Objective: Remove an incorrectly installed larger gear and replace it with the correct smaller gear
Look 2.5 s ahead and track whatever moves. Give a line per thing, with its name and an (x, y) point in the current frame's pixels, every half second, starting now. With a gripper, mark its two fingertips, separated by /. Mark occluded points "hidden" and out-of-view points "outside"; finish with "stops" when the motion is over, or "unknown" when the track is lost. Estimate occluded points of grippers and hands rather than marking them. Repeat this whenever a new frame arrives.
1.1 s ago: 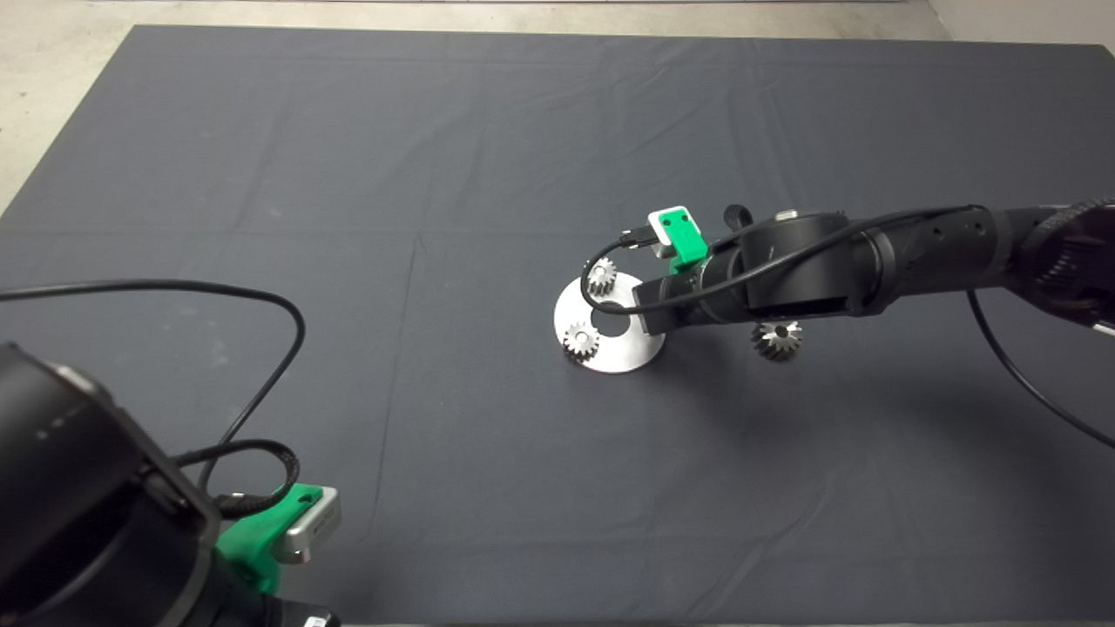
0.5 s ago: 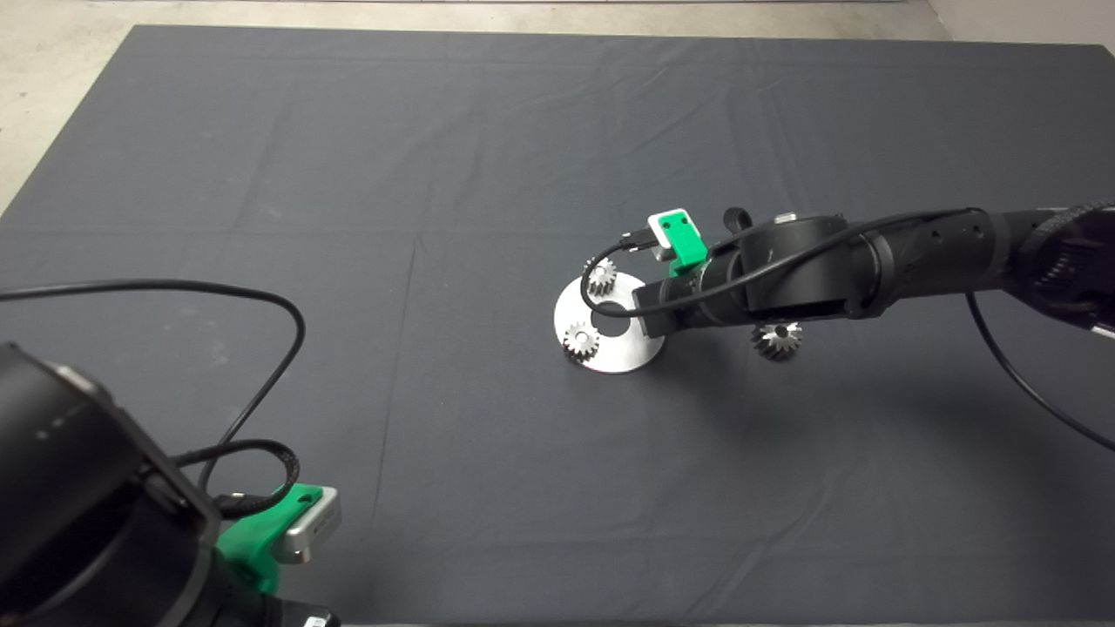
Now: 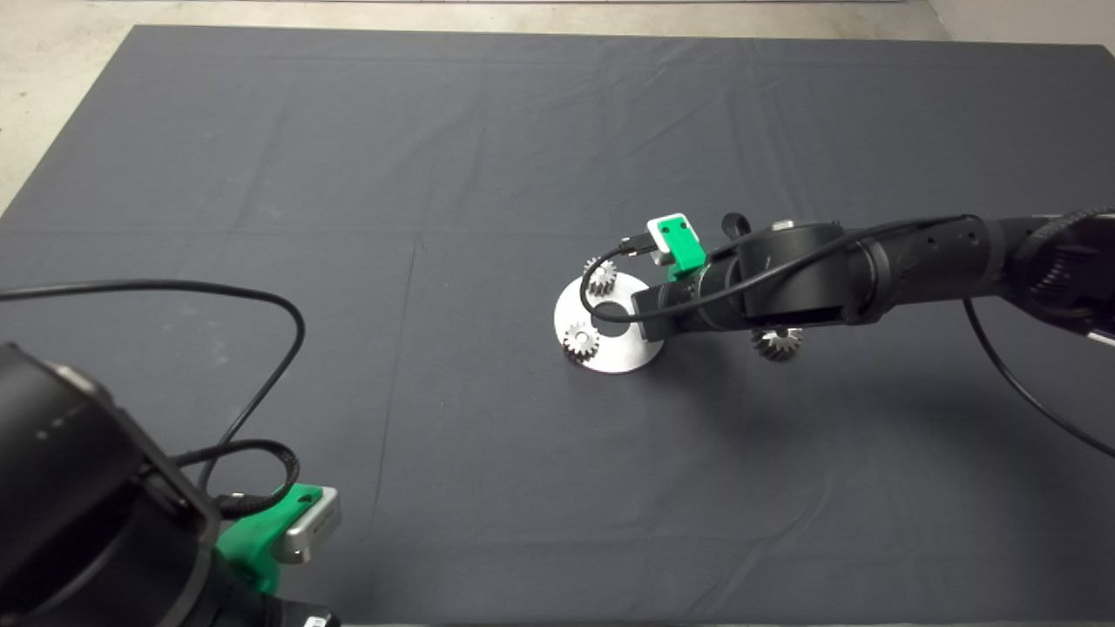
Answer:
robot's right gripper: (644, 318)/(671, 311) (643, 322)/(670, 315) (643, 319)/(671, 312) (644, 317)/(671, 310) (639, 317)/(670, 309) (638, 286)/(678, 271)

